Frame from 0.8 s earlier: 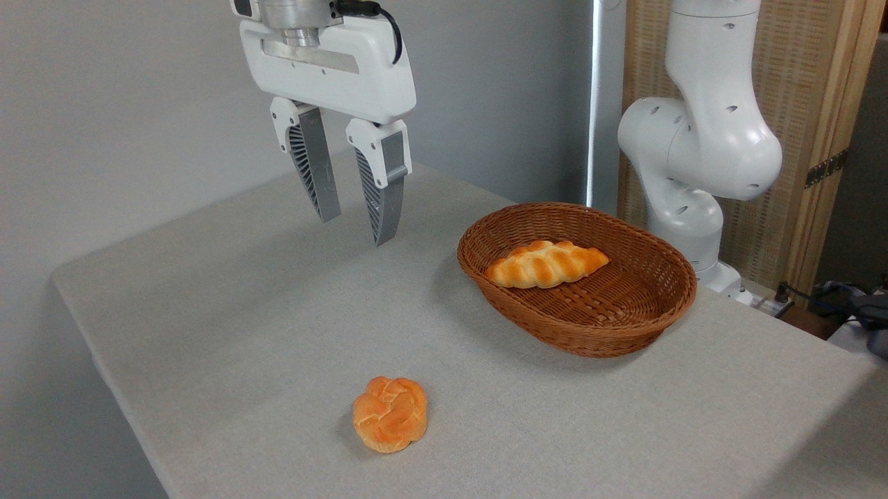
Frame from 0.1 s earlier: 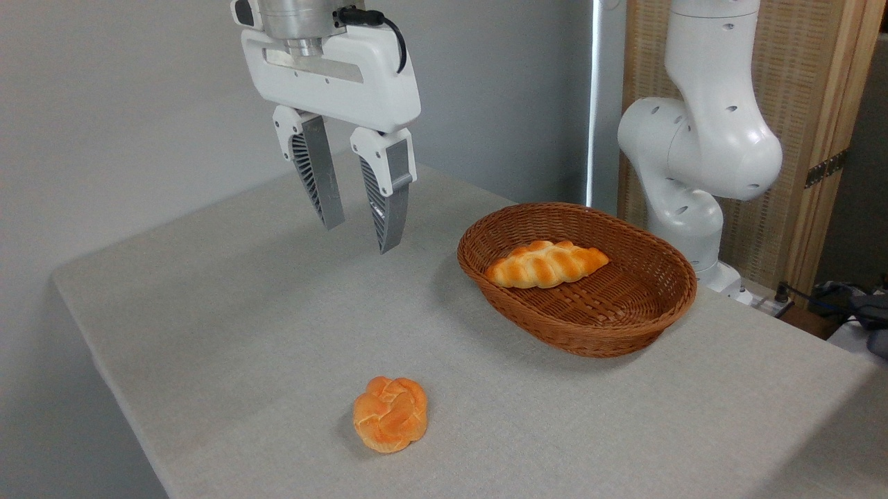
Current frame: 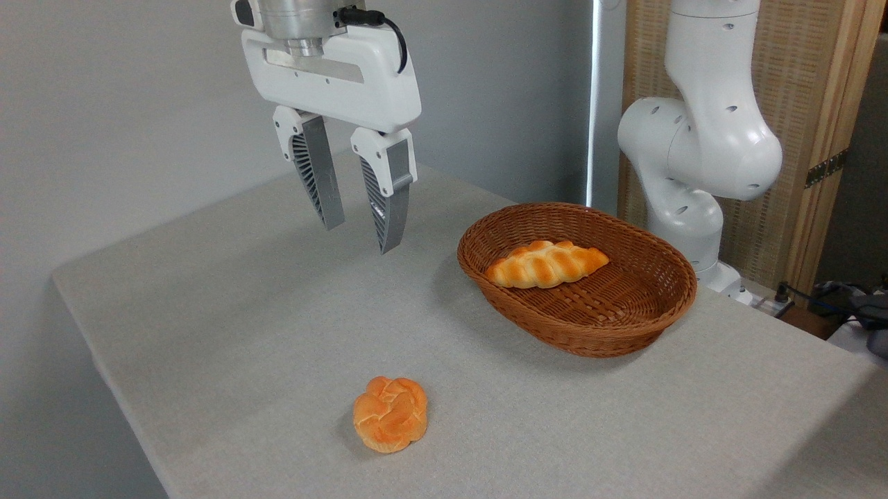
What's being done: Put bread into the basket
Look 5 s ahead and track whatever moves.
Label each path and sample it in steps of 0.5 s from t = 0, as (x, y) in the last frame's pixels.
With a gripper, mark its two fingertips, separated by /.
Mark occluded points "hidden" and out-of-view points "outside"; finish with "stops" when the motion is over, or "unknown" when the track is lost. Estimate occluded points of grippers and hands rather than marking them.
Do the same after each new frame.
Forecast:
round knotted bread roll: (390, 414) (390, 414) (390, 414) (390, 414) (390, 414) (390, 414) (390, 414) (388, 414) (389, 411) (397, 404) (413, 366)
white gripper with grey fingers: (334, 226)/(387, 251) (341, 233)/(397, 259) (361, 280)/(420, 308) (359, 314)/(417, 346) (358, 348)/(413, 385) (357, 381)/(408, 419) (352, 403)/(400, 442) (353, 410)/(395, 446) (359, 412)/(394, 442) (370, 406)/(402, 434) (387, 366)/(417, 392)

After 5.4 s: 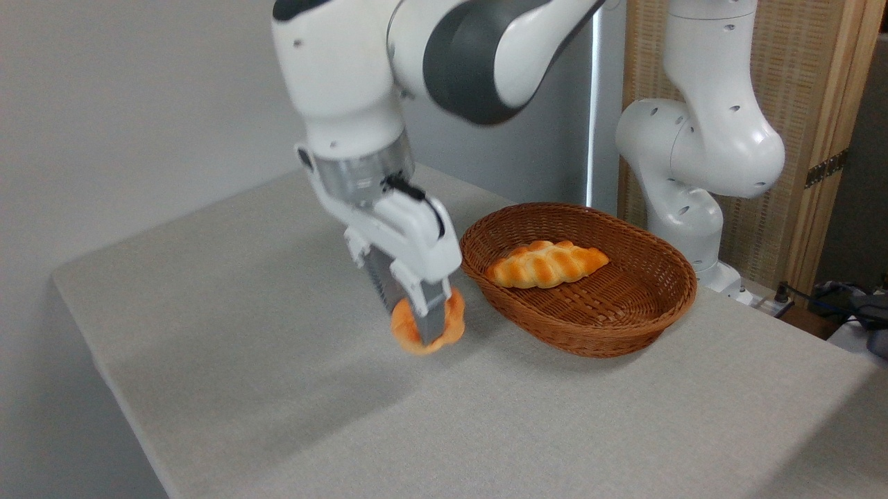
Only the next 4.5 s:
round knotted bread roll: (427, 319) (494, 264) (560, 261) (586, 274) (587, 278) (592, 290) (598, 305) stops
white gripper with grey fingers: (402, 317)/(431, 342) (468, 263)/(495, 287) (536, 258)/(557, 283) (568, 273)/(582, 298) (570, 277)/(584, 304) (570, 275)/(585, 307) (569, 272)/(587, 309) (549, 262)/(569, 297) (423, 224)/(465, 253) (340, 226)/(393, 251)

